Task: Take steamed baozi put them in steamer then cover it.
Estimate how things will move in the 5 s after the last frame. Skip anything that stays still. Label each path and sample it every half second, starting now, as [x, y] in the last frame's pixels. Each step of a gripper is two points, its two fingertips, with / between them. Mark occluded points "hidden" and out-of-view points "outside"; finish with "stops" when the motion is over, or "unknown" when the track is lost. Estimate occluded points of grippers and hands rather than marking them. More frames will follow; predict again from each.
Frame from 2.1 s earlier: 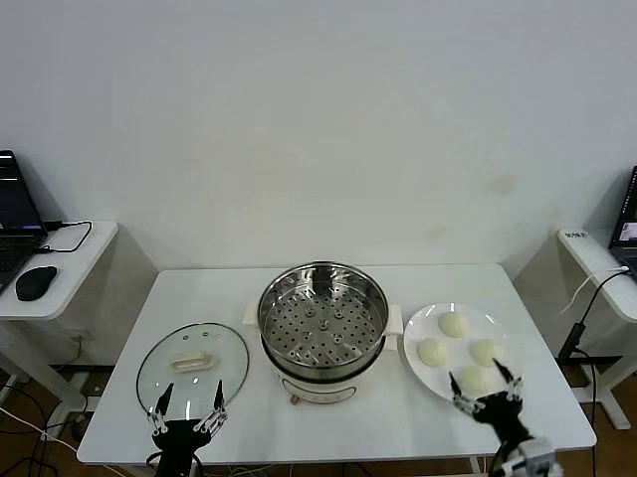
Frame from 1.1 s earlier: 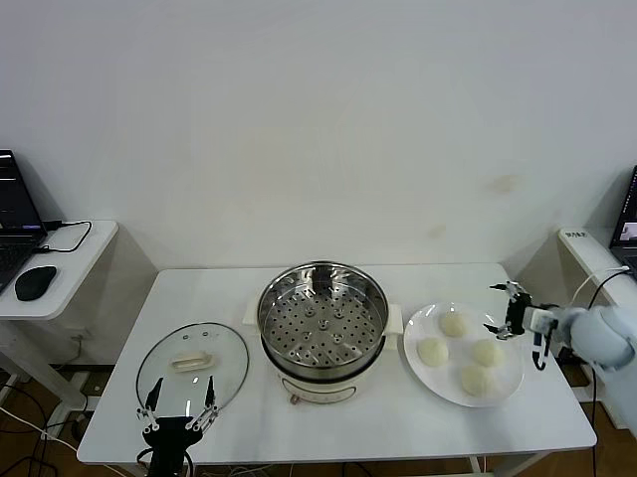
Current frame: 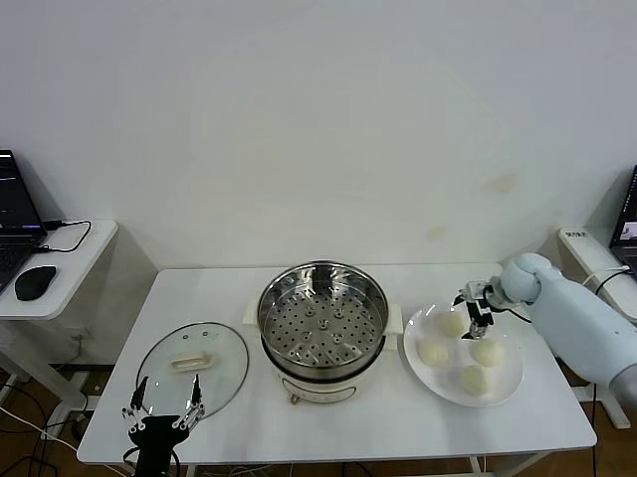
white baozi: [454, 324] [453, 323] [454, 318] [450, 286] [383, 254] [336, 272] [322, 287] [318, 291] stops
robot's left gripper: [146, 377]/[196, 376] [144, 378]/[195, 376] [145, 377]/[196, 376] [149, 370]/[200, 370] [143, 366]/[194, 366] [134, 368]/[186, 366] [131, 369]/[183, 366] [129, 368]/[182, 365] [130, 362]/[183, 360] [135, 360]/[187, 360] [132, 366]/[184, 365]
robot's right gripper: [457, 309]/[463, 339] [455, 312]/[460, 336] [456, 310]/[460, 329] [445, 264]/[450, 285] [370, 236]/[380, 258] [323, 271]/[340, 287] [312, 282]/[332, 293] [306, 279]/[337, 294] [357, 244]/[381, 275] [433, 278]/[446, 315] [449, 325]/[459, 361]

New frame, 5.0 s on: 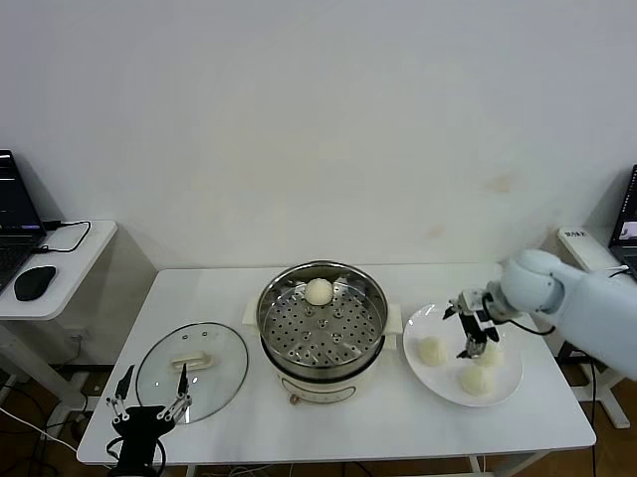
white baozi: [432, 352] [432, 352] [432, 352] [431, 349] [436, 317] [399, 310] [351, 310] [303, 311] [292, 313] [290, 315] [289, 317]
robot's left gripper: [132, 366]/[184, 365] [127, 368]/[179, 367] [126, 369]/[178, 367] [125, 369]/[178, 367] [128, 365]/[181, 364] [130, 361]/[182, 360] [122, 362]/[175, 359] [118, 360]/[171, 357] [118, 359]/[171, 356] [117, 357]/[170, 354] [123, 359]/[176, 357]
robot's right gripper: [449, 325]/[459, 361] [440, 333]/[449, 367] [431, 333]/[438, 366] [430, 340]/[435, 363] [439, 306]/[443, 329] [396, 253]/[400, 278] [323, 270]/[325, 295] [296, 297]/[297, 322] [293, 298]/[294, 331] [338, 270]/[347, 306] [425, 292]/[438, 329]

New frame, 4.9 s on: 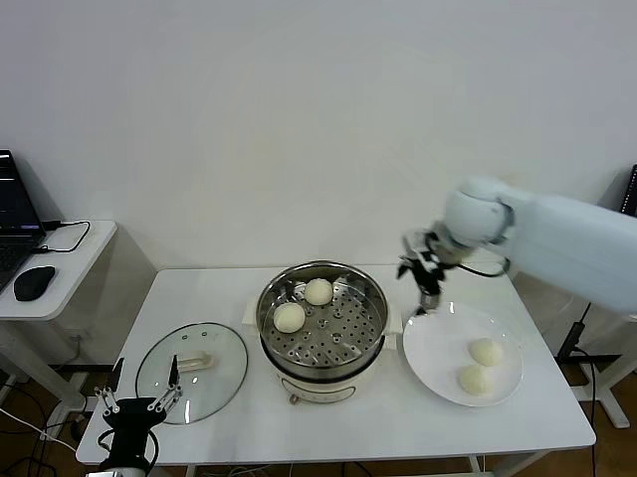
white baozi: [476, 380] [476, 380] [476, 380] [476, 380] [475, 378] [473, 358] [426, 329] [367, 298] [329, 308] [320, 335] [318, 346]
robot's left gripper: [121, 358]/[174, 356] [126, 365]/[178, 364] [120, 372]/[173, 370] [119, 373]/[171, 371] [118, 374]/[171, 371] [117, 372]/[170, 370] [117, 367]/[171, 365] [110, 365]/[164, 362] [98, 366]/[154, 362] stops
robot's right gripper: [410, 284]/[423, 321] [464, 331]/[478, 369] [476, 353]/[488, 390] [474, 360]/[484, 395] [472, 367]/[480, 393] [473, 352]/[479, 376] [446, 282]/[450, 306] [363, 261]/[373, 286] [315, 302]/[333, 323] [311, 333]/[335, 348] [306, 335]/[340, 352]

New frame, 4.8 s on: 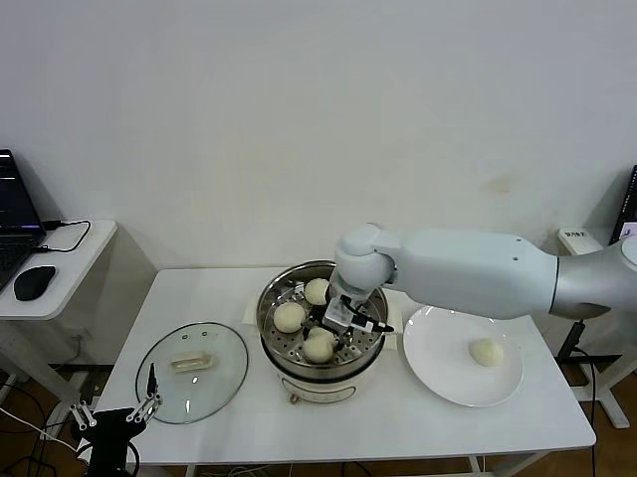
white baozi: [487, 352] [487, 352] [487, 352] [487, 352] [487, 352] [487, 352] [486, 350] [459, 332] [415, 304] [371, 275] [363, 293]
robot's left gripper: [95, 370]/[151, 364] [96, 365]/[152, 360] [102, 360]/[157, 356] [106, 360]/[161, 358] [99, 365]/[154, 362] [95, 367]/[150, 363] [97, 367]/[152, 364] [97, 364]/[152, 361] [98, 361]/[154, 358] [95, 362]/[151, 358] [94, 363]/[149, 359]
robot's right gripper: [308, 340]/[335, 354] [313, 308]/[348, 329] [381, 273]/[405, 307] [462, 297]/[477, 334] [494, 325]/[505, 360] [488, 335]/[496, 369] [489, 341]/[495, 367] [489, 329]/[494, 352] [455, 270]/[458, 295] [379, 263]/[381, 289] [356, 297]/[356, 322]

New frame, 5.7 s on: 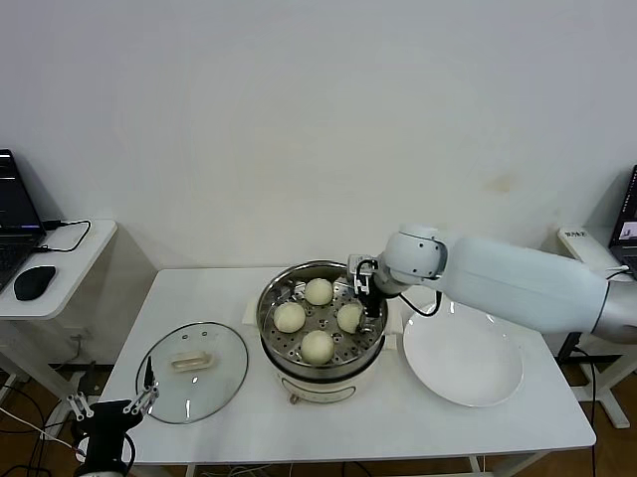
glass lid with cream handle: [192, 373] [192, 373] [192, 373] [192, 373] [192, 373] [192, 373] [192, 373] [192, 372] [186, 369] [169, 352] [167, 324]
robot's left gripper: [92, 362]/[148, 357] [95, 362]/[150, 357] [113, 364]/[165, 360] [125, 363]/[173, 372] [162, 363]/[181, 387] [184, 352]/[193, 377] [183, 333]/[190, 358] [182, 323]/[188, 347] [185, 331]/[188, 341] [174, 324]/[174, 327] [141, 282]/[142, 285]
robot's right gripper: [359, 300]/[359, 330] [356, 269]/[350, 306] [373, 249]/[349, 280] [448, 285]/[411, 299] [519, 357]/[477, 358] [541, 394]/[496, 392] [549, 407]/[503, 404] [547, 411]/[501, 408] [544, 411]/[499, 409] [537, 407]/[492, 406] [534, 403]/[489, 403]

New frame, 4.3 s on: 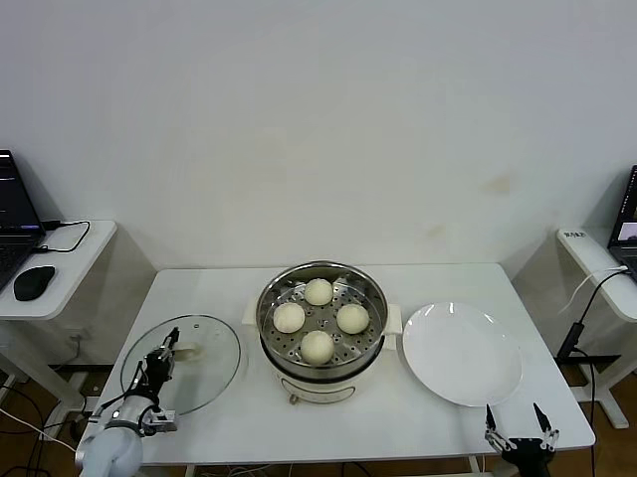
glass lid with cream handle: [180, 365] [152, 332] [189, 313] [230, 297] [284, 299] [313, 306] [322, 312] stops
robot's left gripper: [181, 330]/[182, 333] [154, 300]/[155, 302] [150, 262]/[152, 265] [215, 254]/[216, 257] [279, 253]/[280, 257] [309, 259]/[310, 262] [320, 266]/[320, 269] [320, 269]/[320, 272] [321, 271]/[322, 275] [315, 261]/[318, 283] [291, 272]/[307, 304]
robot's right gripper: [540, 408]/[495, 406] [536, 405]/[490, 404] [526, 403]/[481, 404] [509, 401]/[465, 405] [502, 404]/[460, 411] [496, 408]/[455, 415] [493, 410]/[452, 418] [492, 412]/[451, 420] [490, 413]/[450, 421] stops

